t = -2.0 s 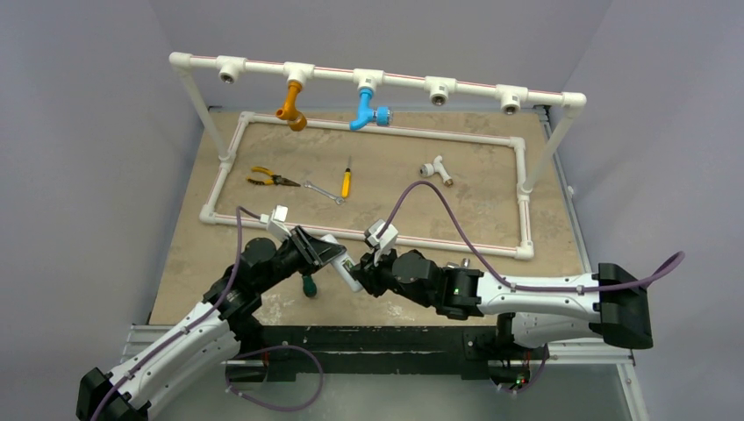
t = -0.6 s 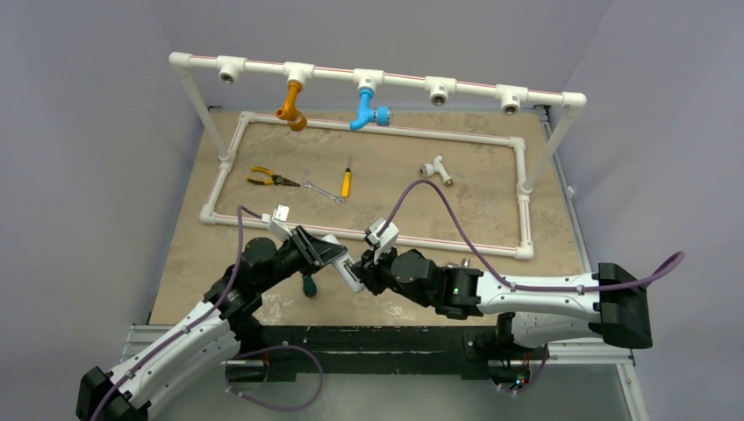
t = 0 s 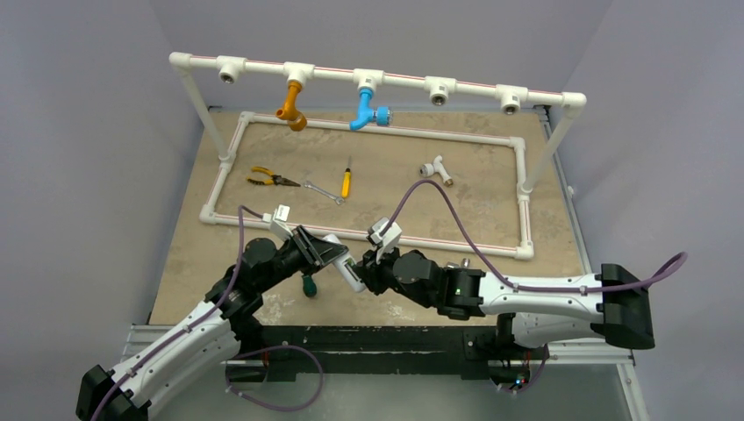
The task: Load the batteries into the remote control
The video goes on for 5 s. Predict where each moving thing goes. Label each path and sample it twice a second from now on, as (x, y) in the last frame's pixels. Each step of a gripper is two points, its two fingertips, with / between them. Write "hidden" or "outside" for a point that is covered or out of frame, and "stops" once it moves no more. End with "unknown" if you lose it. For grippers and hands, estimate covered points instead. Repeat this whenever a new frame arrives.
white remote control: (345, 263) (347, 264) (354, 273) (363, 290) (365, 291) (368, 292) stops
green battery: (351, 271) (353, 272) (359, 283) (365, 301) (368, 303) stops
robot's left gripper: (343, 249)/(346, 247) (345, 250)/(347, 248) (354, 259)/(356, 257) (367, 277)/(369, 277) (371, 277)/(373, 277) (373, 279)/(375, 279) stops
robot's right gripper: (353, 267)/(357, 263) (354, 266)/(361, 261) (365, 265)/(391, 240) (380, 284)/(392, 257) (372, 308)/(374, 283) (368, 308)/(369, 289) (370, 310)/(370, 293) (370, 309)/(370, 294) (371, 307)/(371, 295) stops

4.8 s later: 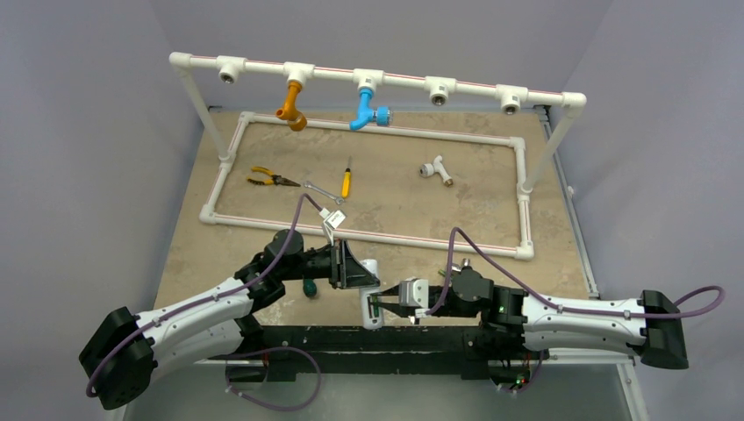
robot's right gripper: (370, 302)/(370, 296) (369, 301)/(369, 297) (371, 301)/(371, 297) (372, 302)/(372, 299) (371, 302)/(372, 299) (392, 298)/(392, 293) (407, 273)/(421, 263) (423, 270)/(442, 267) (434, 273)/(453, 273) (437, 269)/(455, 268) (422, 273)/(436, 270)

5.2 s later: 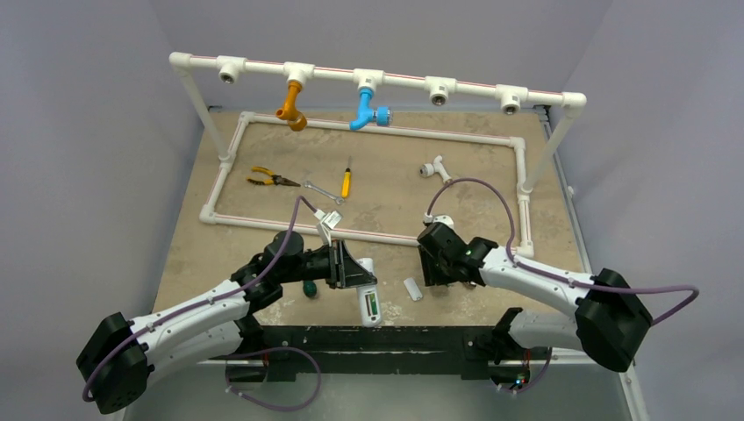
white remote control: (369, 291) (369, 291) (368, 290) (366, 288) (363, 284) (361, 280) (361, 280) (360, 280) (357, 276) stops
green battery: (370, 305) (370, 305) (370, 304) (368, 301) (365, 297) (363, 295) (364, 295) (364, 295) (363, 289) (364, 286) (365, 284)
green battery: (442, 280) hidden hidden hidden hidden (388, 278) (387, 286) (386, 289) (380, 292) (376, 289) (373, 286)
robot's left gripper: (373, 278)/(376, 279) (374, 278)/(376, 279) (374, 277)/(376, 278) (371, 273)/(373, 274) (367, 267)/(368, 269) (366, 267)/(368, 268) (366, 266)/(368, 268) (364, 267)/(365, 270) (360, 261)/(362, 263) stops
robot's right gripper: (427, 278)/(441, 275) (435, 281)/(448, 279) (436, 284)/(441, 283) (429, 283)/(432, 283) (401, 269)/(403, 268) (387, 283)/(388, 280) (388, 292)/(388, 289) (389, 294)/(389, 291) (379, 291)/(380, 289) stops

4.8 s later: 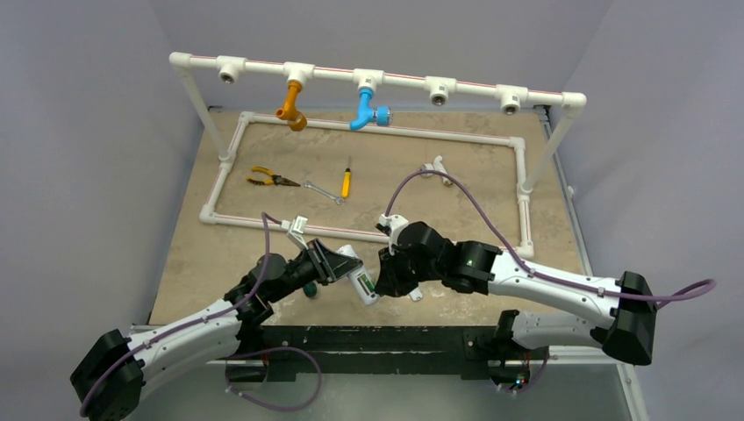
robot's right gripper: (376, 289)/(379, 287) (373, 288)/(375, 287) (367, 288)/(369, 287) (366, 289)/(368, 287) (365, 289)/(369, 287) (364, 290)/(370, 286) (362, 280)/(370, 275) (374, 278)/(378, 266) (371, 300)/(368, 287) (376, 307)/(371, 294) (377, 308)/(372, 293)

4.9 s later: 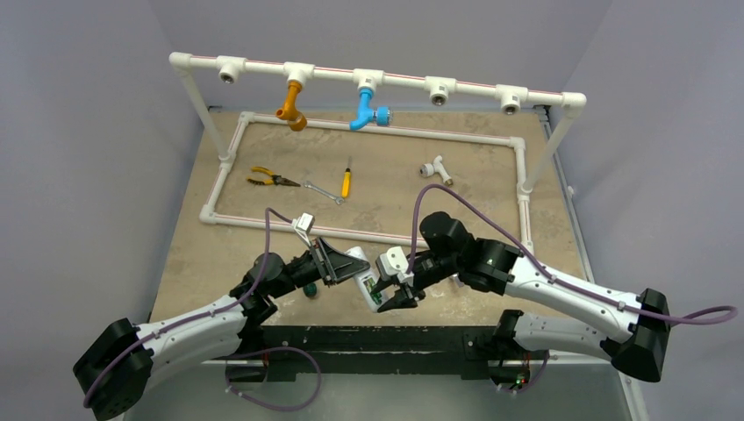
robot's right gripper: (377, 309)/(371, 294) (377, 304)/(372, 291) (374, 300)/(370, 286) (373, 299)/(370, 287) (372, 300)/(369, 290) (367, 293)/(366, 286) (364, 277)/(364, 273) (378, 260)/(384, 243) (382, 260)/(403, 248) (367, 279)/(383, 270) (369, 281)/(379, 275)

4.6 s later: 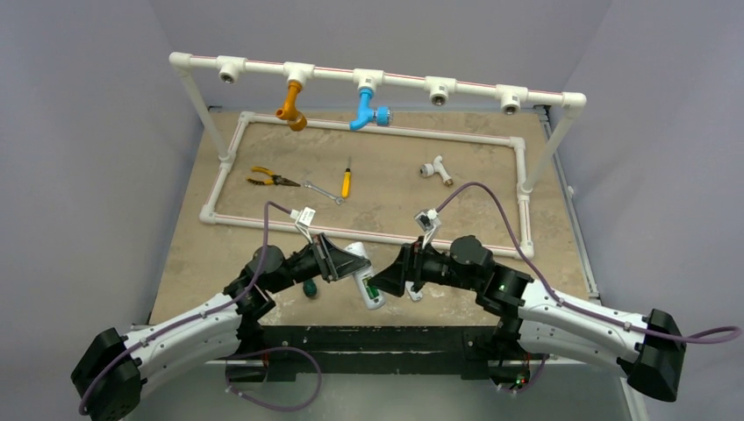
robot's right gripper: (368, 281)/(382, 272) (368, 282)/(377, 276) (369, 282)/(376, 278) (370, 283)/(375, 280) (369, 285)/(374, 282) (371, 284)/(376, 281) (371, 283)/(377, 280) (372, 285)/(382, 279) (373, 293)/(380, 287) stops

